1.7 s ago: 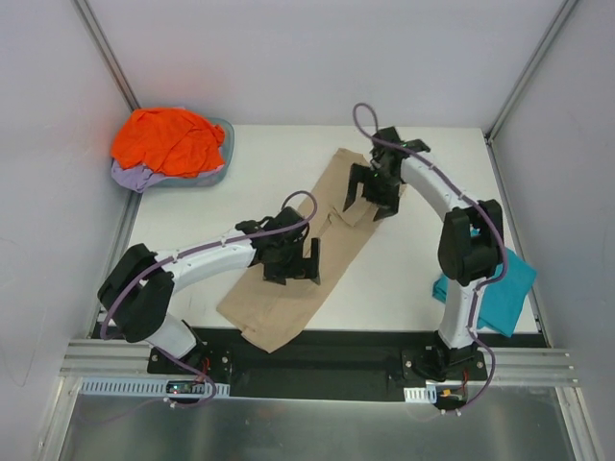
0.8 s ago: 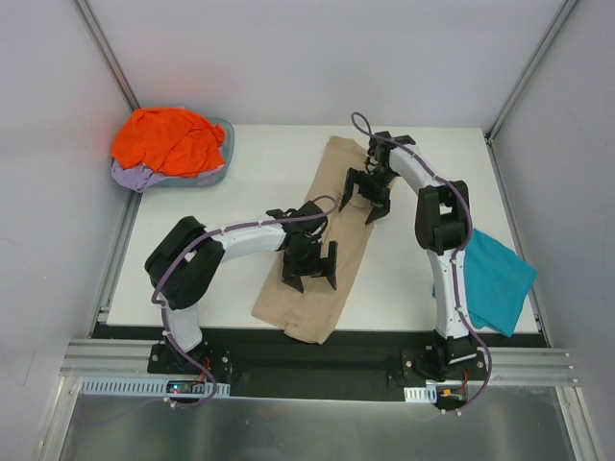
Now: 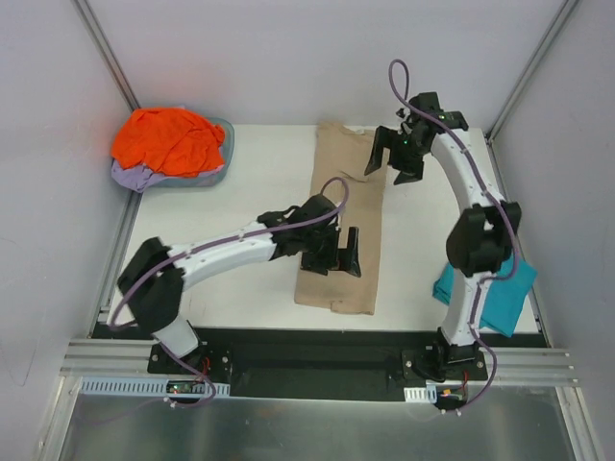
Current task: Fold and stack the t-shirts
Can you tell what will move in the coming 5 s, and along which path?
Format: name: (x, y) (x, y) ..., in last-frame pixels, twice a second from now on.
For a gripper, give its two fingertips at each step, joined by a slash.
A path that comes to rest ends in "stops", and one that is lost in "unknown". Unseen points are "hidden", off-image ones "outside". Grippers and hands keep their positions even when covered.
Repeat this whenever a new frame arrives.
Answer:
tan t-shirt: (345, 218) (345, 218) (345, 218) (345, 218) (344, 220) (341, 230) (338, 228) (340, 210) (341, 206) (341, 201) (340, 200)
robot's left gripper: (328, 272)/(359, 272) (271, 299)/(303, 298) (273, 302)/(296, 299) (295, 302)/(297, 302) (298, 303)/(298, 303) (289, 320)/(289, 320) (293, 308)/(294, 308) (298, 264)/(298, 263) (304, 230)/(305, 230) (307, 205)/(307, 205) (310, 201)/(311, 201)
robot's right gripper: (366, 174)/(394, 183) (384, 261)/(415, 269) (376, 298)/(403, 310) (365, 304)/(390, 312) (371, 311)/(375, 312) (369, 325)/(369, 325) (364, 316)/(364, 316) (366, 278)/(366, 278) (371, 245)/(371, 245) (374, 221)/(374, 221) (373, 216)/(373, 216)

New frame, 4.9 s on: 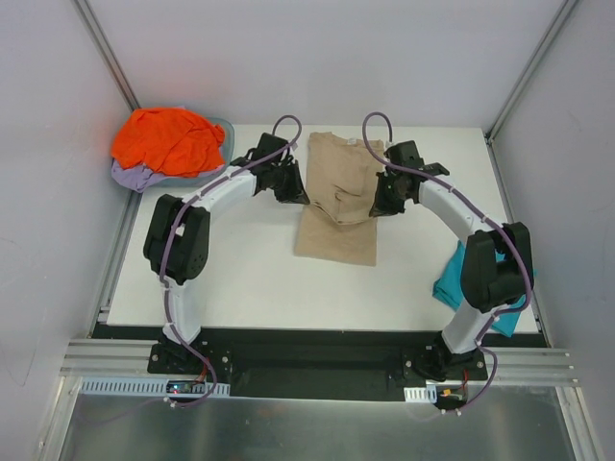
tan t-shirt: (340, 200) (340, 200) (340, 200) (340, 200) (340, 200) (340, 200) (340, 200) (340, 200) (340, 200) (340, 202) (339, 218)
robot's left gripper: (309, 201)/(309, 200) (310, 201)/(311, 201) (294, 209)/(320, 200) (267, 244)/(294, 235) (273, 259)/(297, 247) (291, 258)/(301, 252) (298, 256)/(303, 253) (302, 252)/(303, 252) (302, 252)/(303, 252) (302, 252)/(303, 251) (298, 272)/(298, 271)
robot's right gripper: (372, 214)/(372, 214) (375, 214)/(376, 214) (362, 204)/(389, 213) (387, 228)/(416, 239) (379, 258)/(406, 269) (378, 261)/(406, 272) (373, 264)/(401, 276) (369, 263)/(395, 274) (365, 258)/(378, 264) (369, 264)/(373, 266) (370, 281)/(370, 281)

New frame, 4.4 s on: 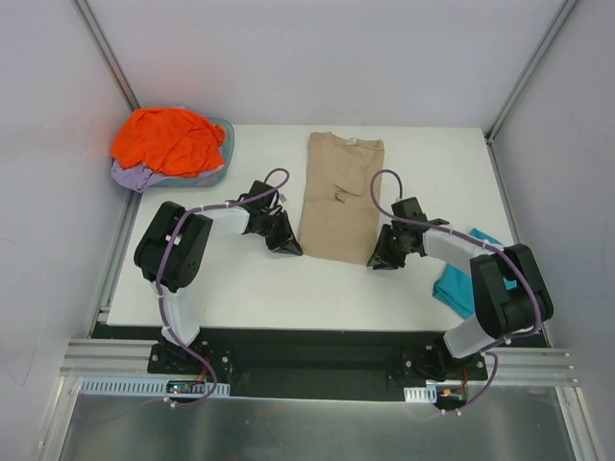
tan t-shirt: (340, 200) (339, 216) (333, 232) (329, 231) (325, 223) stops
robot's left gripper: (302, 252)/(303, 251) (298, 269)/(298, 269) (291, 308)/(292, 308) (292, 263)/(293, 263) (287, 209)/(287, 209) (289, 204)/(290, 204) (284, 218)/(284, 218) (284, 218)/(284, 218) (284, 221)/(284, 221) (276, 216)/(276, 216) (277, 198)/(277, 198)
robot's right gripper: (368, 264)/(373, 266) (371, 278)/(371, 278) (372, 310)/(372, 310) (380, 270)/(380, 270) (384, 213)/(384, 213) (355, 213)/(365, 215) (332, 197)/(344, 199) (320, 206)/(331, 208) (323, 210)/(323, 210) (338, 212)/(338, 212) (358, 209)/(358, 209)

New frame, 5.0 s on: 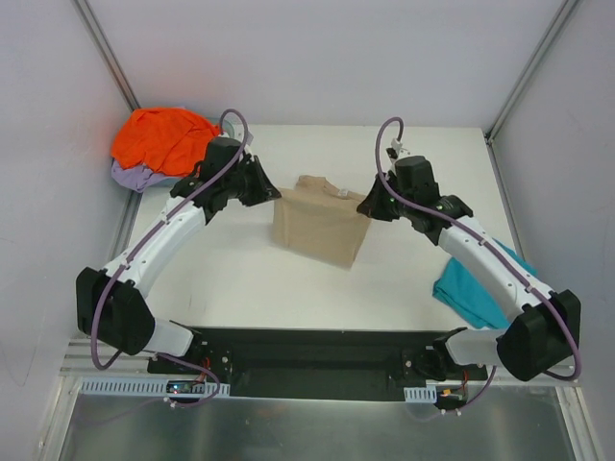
tan t-shirt: (321, 222) (325, 217) (327, 214) (329, 216) (329, 216) (328, 226) (322, 260) (320, 272) (320, 272) (325, 274) (354, 280)
robot's left gripper: (279, 194)/(280, 193) (293, 175)/(293, 174) (307, 169)/(308, 169) (297, 175)/(323, 167) (310, 204)/(337, 198) (302, 249)/(326, 241) (298, 303)/(323, 300) (292, 259)/(319, 257) (286, 262)/(314, 256) (287, 257)/(315, 252) (278, 244)/(307, 241)
robot's right gripper: (360, 208)/(360, 208) (372, 199)/(372, 199) (375, 196)/(375, 196) (365, 185)/(391, 195) (333, 212)/(358, 220) (327, 234)/(350, 244) (342, 271)/(370, 271) (362, 257)/(394, 262) (343, 265)/(372, 270) (344, 268)/(348, 269) (388, 273)/(388, 273)

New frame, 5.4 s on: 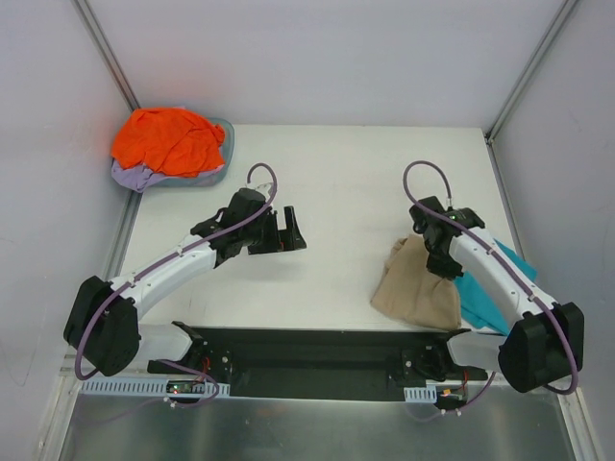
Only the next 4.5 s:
tan t-shirt: (418, 286) (445, 274) (460, 260) (472, 278) (473, 279) (475, 268) (480, 271) (491, 282) stops
robot's left gripper: (276, 247)/(305, 244) (275, 248)/(304, 246) (273, 249)/(302, 247) (272, 250)/(302, 247) (272, 251)/(302, 248) (272, 251)/(302, 248) (271, 250)/(301, 248) (271, 249)/(301, 247) (257, 244)/(288, 241) (221, 249)/(254, 237)
robot's right gripper: (450, 277)/(450, 277) (472, 255)/(473, 255) (482, 238)/(482, 238) (504, 259)/(505, 259) (515, 275)/(516, 275) (502, 249)/(503, 250) (514, 260)/(522, 262) (500, 252)/(539, 262) (432, 232)/(464, 245) (394, 232)/(421, 240)

